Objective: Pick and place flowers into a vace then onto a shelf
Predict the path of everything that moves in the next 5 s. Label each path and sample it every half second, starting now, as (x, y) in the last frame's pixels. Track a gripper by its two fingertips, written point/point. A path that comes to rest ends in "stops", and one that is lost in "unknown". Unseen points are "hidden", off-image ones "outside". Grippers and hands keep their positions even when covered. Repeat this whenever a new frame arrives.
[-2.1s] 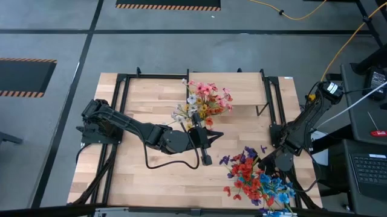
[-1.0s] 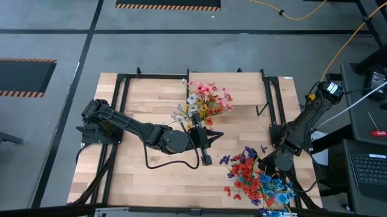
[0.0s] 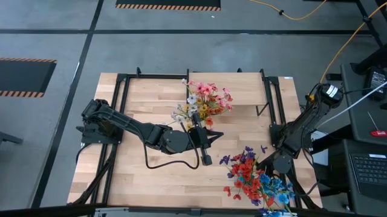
teal vase with red and blue flowers: (255, 179) (255, 179) (255, 179) (256, 175) (261, 164) (265, 153) (255, 128) (264, 98) (264, 80) (263, 62) (262, 53)
robot's left gripper: (224, 133)/(224, 133) (223, 135)/(223, 135) (223, 137)/(223, 137) (223, 137)/(223, 137) (222, 141)/(222, 141) (214, 145)/(214, 145) (198, 141)/(198, 141) (194, 144)/(194, 144) (195, 141)/(195, 141) stops
robot's right gripper: (251, 187)/(242, 176) (250, 188)/(241, 176) (249, 188)/(240, 176) (247, 186)/(242, 178) (251, 184)/(245, 176) (252, 168)/(247, 159) (245, 142)/(243, 133) (249, 116)/(251, 107) (252, 93)/(258, 86) (252, 79)/(258, 74) (252, 73)/(259, 69)

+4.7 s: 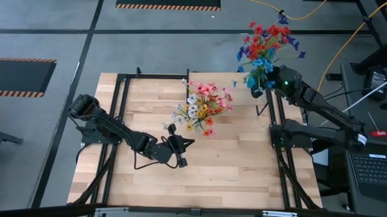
robot's right gripper: (253, 76)/(259, 71) (252, 74)/(258, 70) (251, 75)/(257, 71) (250, 77)/(256, 72) (250, 78)/(256, 73) (249, 78)/(257, 73) (249, 79)/(259, 72) (252, 83)/(260, 76) (253, 93)/(260, 84) (258, 92)/(267, 83) (267, 85)/(278, 78)

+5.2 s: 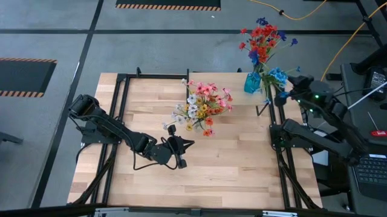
robot's left gripper: (195, 142)/(195, 142) (195, 142)/(195, 142) (195, 142)/(195, 142) (195, 141)/(195, 142) (195, 141)/(195, 142) (195, 139)/(195, 140) (195, 140)/(195, 140) (195, 140)/(195, 140) (195, 139)/(195, 140) (195, 139)/(195, 140) (196, 133)/(196, 134)
robot's right gripper: (272, 83)/(284, 76) (268, 102)/(274, 94) (275, 108)/(275, 108) (266, 121)/(266, 120) (267, 114)/(267, 114) (271, 100)/(271, 100) (258, 103)/(258, 103) (247, 113)/(247, 113) (241, 127)/(241, 127) (241, 131)/(241, 131) (244, 129)/(244, 129)

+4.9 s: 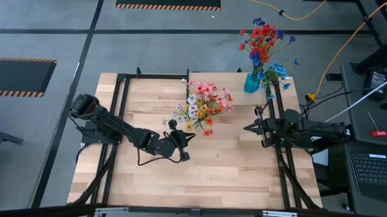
clear vase with pink, white and yellow flowers: (202, 107) (202, 107) (202, 107) (202, 107) (199, 105) (195, 102) (190, 99) (196, 83) (201, 66) (202, 54) (203, 55)
robot's left gripper: (196, 135)/(196, 135) (195, 128)/(196, 130) (191, 123)/(197, 131) (192, 118)/(200, 126) (199, 114)/(206, 121) (202, 120)/(206, 125) (196, 114)/(200, 120) (202, 95)/(206, 101) (206, 82)/(210, 88) (205, 73)/(209, 79) (206, 74)/(210, 79)

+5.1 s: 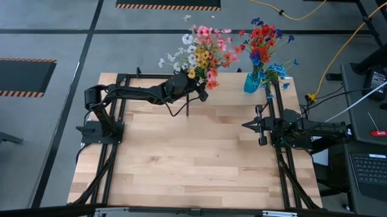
robot's left gripper: (206, 74)/(210, 79) (205, 73)/(210, 80) (204, 76)/(209, 84) (203, 75)/(208, 84) (199, 79)/(204, 87) (196, 95)/(198, 100) (180, 110)/(180, 110) (161, 110)/(161, 110) (156, 112)/(156, 112) (153, 109)/(153, 109) (153, 109)/(153, 109)

